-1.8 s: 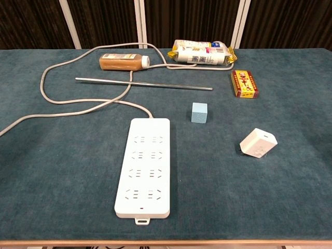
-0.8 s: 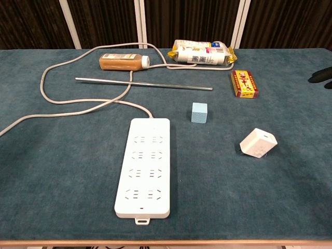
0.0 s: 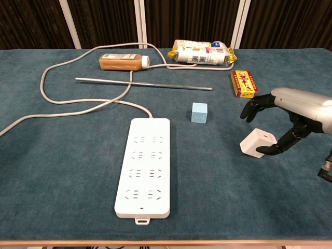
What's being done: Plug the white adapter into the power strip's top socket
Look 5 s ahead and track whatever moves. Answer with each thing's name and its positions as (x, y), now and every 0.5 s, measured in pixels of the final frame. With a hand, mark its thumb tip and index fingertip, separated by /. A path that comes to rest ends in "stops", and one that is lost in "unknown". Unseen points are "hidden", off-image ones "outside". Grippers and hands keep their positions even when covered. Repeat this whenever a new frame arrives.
white power adapter: (258, 143) (258, 143) (257, 143) (254, 135) (247, 126) (229, 116) (205, 115) (184, 111) (174, 114) (168, 115) (168, 117)
robot hand: (258, 149)/(242, 117) (255, 151)/(246, 130) (256, 146)/(250, 133) (252, 140)/(245, 127) (245, 132)/(236, 118) (228, 123)/(216, 110) (202, 121)/(193, 106) (179, 118)/(172, 101) (169, 120)/(164, 103) (163, 123)/(158, 105) (163, 125)/(158, 107)

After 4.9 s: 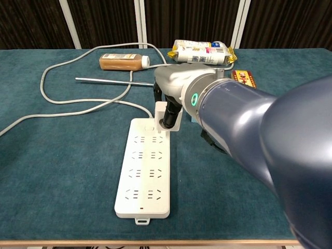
white power adapter: (169, 116) (165, 120) (165, 123) (163, 126) (163, 125) (164, 127) (164, 129) (161, 131) (159, 132) stops
robot hand: (163, 124)/(158, 106) (160, 128)/(155, 109) (160, 131)/(155, 113) (158, 133)/(153, 115) (159, 133)/(154, 115) (159, 135)/(155, 117) (159, 137)/(153, 118) (157, 140)/(151, 121) (155, 141)/(148, 121) (156, 143)/(148, 122) (155, 145)/(147, 124)

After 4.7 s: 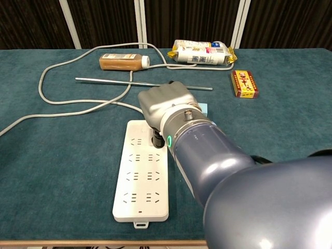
robot hand: (157, 144)/(148, 123) (155, 145)/(146, 124) (153, 147)/(144, 125) (152, 149)/(144, 127) (152, 151)/(143, 128) (152, 153)/(142, 130) (157, 155)/(142, 127) (160, 153)/(138, 107) (180, 132)/(156, 81) (199, 122)/(184, 92) (197, 135)/(177, 98)

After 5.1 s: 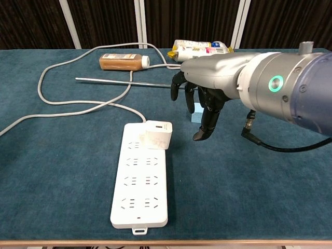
robot hand: (196, 138)/(174, 99) (194, 148)/(172, 112) (183, 160)/(163, 123) (173, 159)/(155, 123) (171, 159)/(155, 125) (168, 157)/(155, 126) (162, 156)/(149, 126) (163, 158)/(149, 128) (162, 158)/(149, 128) (201, 85)/(187, 48) (266, 63)/(256, 11)

